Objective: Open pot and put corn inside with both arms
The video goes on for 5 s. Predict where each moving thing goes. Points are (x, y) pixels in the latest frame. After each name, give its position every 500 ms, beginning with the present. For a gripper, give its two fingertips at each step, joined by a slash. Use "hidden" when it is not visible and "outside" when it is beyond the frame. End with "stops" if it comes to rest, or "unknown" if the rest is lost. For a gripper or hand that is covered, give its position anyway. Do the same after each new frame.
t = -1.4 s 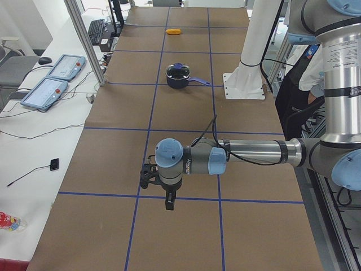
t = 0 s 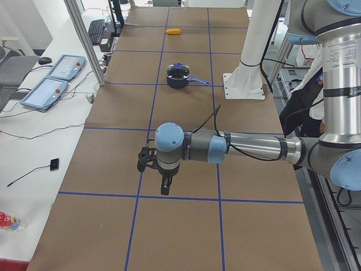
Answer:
robot's left gripper: (166, 190)/(170, 170) (153, 164)/(161, 146) (149, 141)/(159, 125) (157, 114)/(163, 99) (170, 88)/(172, 76) (179, 76)/(178, 66) (176, 70)/(175, 61) (178, 71)/(177, 62) stops
robot's right gripper: (180, 7)/(180, 2) (173, 6)/outside (171, 8)/(169, 3) (171, 12)/(169, 7) (172, 16)/(171, 11) (173, 19)/(171, 14) stops

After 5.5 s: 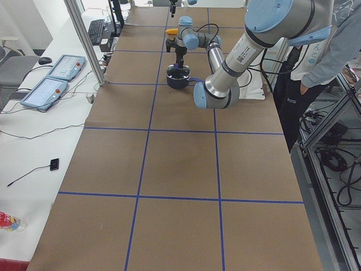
glass lid with blue knob: (178, 71) (178, 68) (178, 72) (176, 85) (174, 98) (175, 120) (175, 140) (174, 150) stops
robot's left gripper: (179, 72)/(178, 64) (179, 70)/(178, 65) (180, 66)/(180, 60) (178, 73)/(180, 66) (173, 96)/(176, 89) (171, 120)/(176, 113) (172, 143)/(178, 135) (171, 151)/(178, 143) (170, 152)/(178, 142) (158, 154)/(166, 141) (150, 181)/(157, 165)

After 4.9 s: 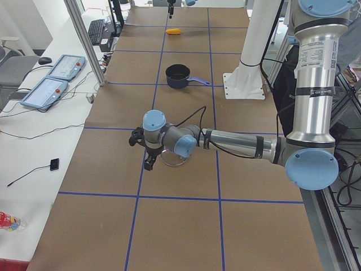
yellow corn cob: (173, 32) (173, 32) (173, 32) (173, 32) (173, 32) (171, 31) (168, 30) (166, 40) (172, 55) (177, 72) (178, 78)
robot's left gripper: (150, 175)/(158, 159) (151, 200)/(156, 180) (152, 201)/(157, 181) (151, 199)/(156, 179) (151, 199)/(156, 179) (152, 199)/(157, 179) (154, 201)/(159, 181) (155, 202)/(159, 182) (155, 202)/(159, 182) (156, 203)/(160, 183) (158, 204)/(162, 184)
robot's right gripper: (171, 21)/(170, 16) (170, 23)/(169, 18) (169, 31)/(168, 26) (172, 36)/(172, 31) (173, 36)/(173, 34) (170, 36)/(170, 34) (168, 36)/(167, 34) (168, 55)/(168, 52) (174, 69)/(175, 66) (176, 74)/(177, 70) (172, 71)/(174, 65)

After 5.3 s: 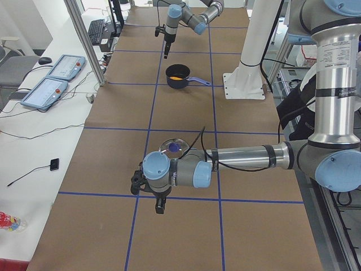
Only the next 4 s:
robot's left gripper: (162, 208)/(165, 187) (164, 208)/(167, 187) (164, 202)/(168, 182) (167, 201)/(171, 181) stops
robot's right gripper: (166, 61)/(168, 54) (161, 36)/(160, 30) (166, 16)/(164, 12) (178, 11)/(177, 6) (181, 11)/(181, 6) stops

